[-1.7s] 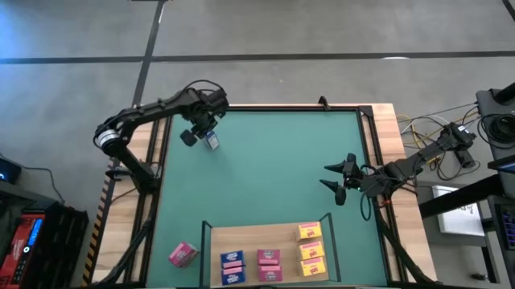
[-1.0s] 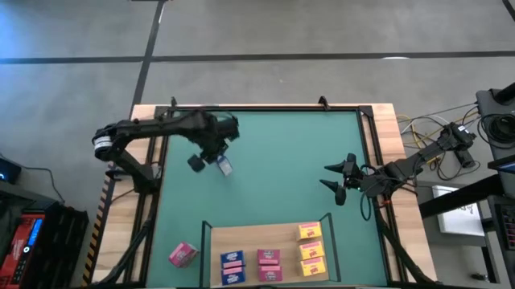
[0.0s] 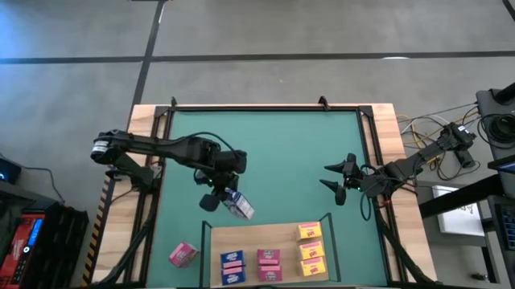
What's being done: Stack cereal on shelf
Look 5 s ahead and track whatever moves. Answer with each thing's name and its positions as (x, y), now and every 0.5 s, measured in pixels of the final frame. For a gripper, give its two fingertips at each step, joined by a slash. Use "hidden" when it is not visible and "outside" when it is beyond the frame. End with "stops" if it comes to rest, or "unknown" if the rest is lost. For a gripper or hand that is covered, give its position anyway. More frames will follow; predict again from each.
blue cereal box: (238, 205) (235, 213) (238, 218) (233, 228) (233, 231) (233, 232) (230, 234) stops
robot's left gripper: (233, 198)/(236, 194) (234, 208)/(237, 203) (238, 213)/(240, 208) (233, 223)/(235, 218) (234, 226)/(236, 221) (233, 227)/(236, 221) (233, 229)/(236, 223) (236, 231)/(239, 225) (234, 235)/(239, 224) (237, 237)/(242, 226) (239, 241)/(245, 230)

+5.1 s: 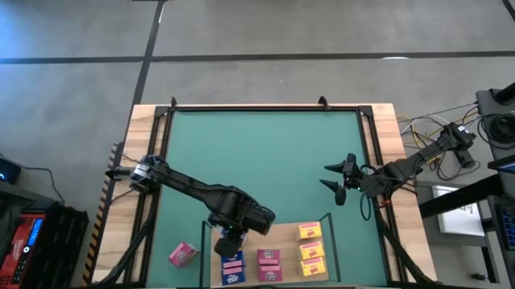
robot's left gripper: (239, 242)/(245, 231) (239, 244)/(246, 231) (242, 246)/(251, 230) (235, 224)/(242, 208) (232, 220)/(239, 204) (229, 228)/(236, 213) (233, 231)/(240, 216) (229, 227)/(236, 212) (229, 232)/(236, 217) (231, 232)/(238, 217) (230, 217)/(236, 201)

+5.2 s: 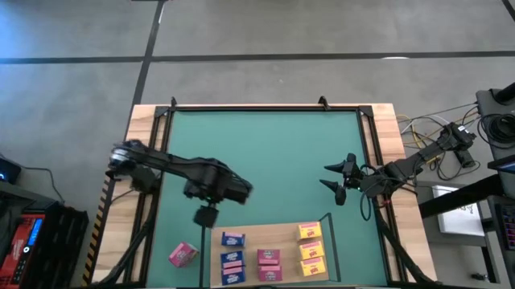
pink cereal box: (183, 254) (183, 254) (183, 254) (183, 254) (183, 254) (183, 254) (183, 254) (184, 253) (184, 248) (186, 232) (197, 214)
robot's left gripper: (215, 211)/(221, 195) (173, 201)/(188, 193) (170, 204)/(185, 209) (166, 219)/(177, 229) (168, 234)/(176, 245) (171, 243)/(176, 257) (178, 247)/(182, 262) (181, 247)/(186, 262) (181, 246)/(185, 254) (180, 228)/(184, 234) (194, 206)/(197, 212)

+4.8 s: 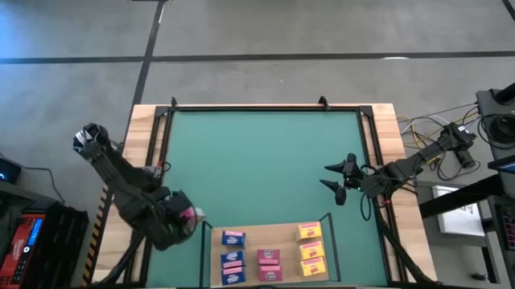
pink cereal box: (191, 217) (206, 210) (221, 203) (233, 200) (244, 202) stops
robot's left gripper: (187, 213)/(190, 219) (202, 201)/(204, 207) (216, 197)/(218, 204) (228, 194)/(230, 201) (238, 193)/(239, 200) (245, 197)/(246, 203) (244, 195)/(245, 201) (243, 194)/(244, 200) (242, 194)/(244, 200) (241, 192)/(243, 204) (238, 192)/(240, 206)

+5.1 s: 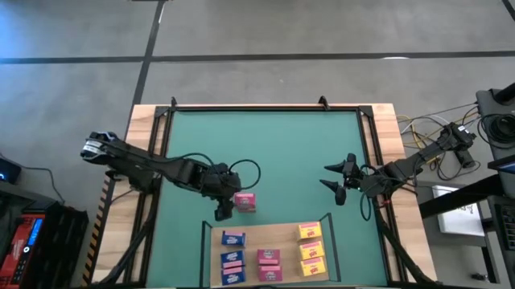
robot's left gripper: (235, 190)/(237, 205) (218, 182)/(222, 196) (202, 170)/(207, 185) (199, 177)/(199, 191) (206, 180)/(206, 194) (208, 177)/(208, 191) (214, 168)/(217, 181) (232, 167)/(235, 178) (230, 174)/(236, 185) (224, 178)/(229, 191) (238, 192)/(235, 206)
robot's right gripper: (320, 180)/(324, 168) (320, 180)/(324, 168) (320, 180)/(324, 168) (320, 180)/(324, 168) (320, 180)/(324, 168) (325, 160)/(333, 151) stops

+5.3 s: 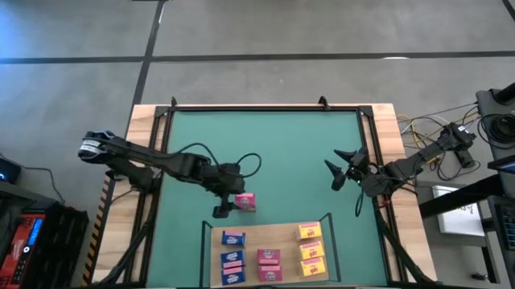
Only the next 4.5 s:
pink cereal box: (245, 202) (245, 202) (245, 202) (245, 202) (245, 202) (245, 202) (251, 209) (257, 215) (259, 221) (261, 228)
robot's left gripper: (245, 192)/(242, 207) (247, 188)/(244, 209) (247, 190)/(245, 211) (248, 188)/(247, 209) (251, 191)/(250, 203) (250, 194)/(250, 201) (257, 198)/(256, 204) (262, 206)/(260, 213) (262, 216)/(259, 223) (266, 220)/(264, 226)

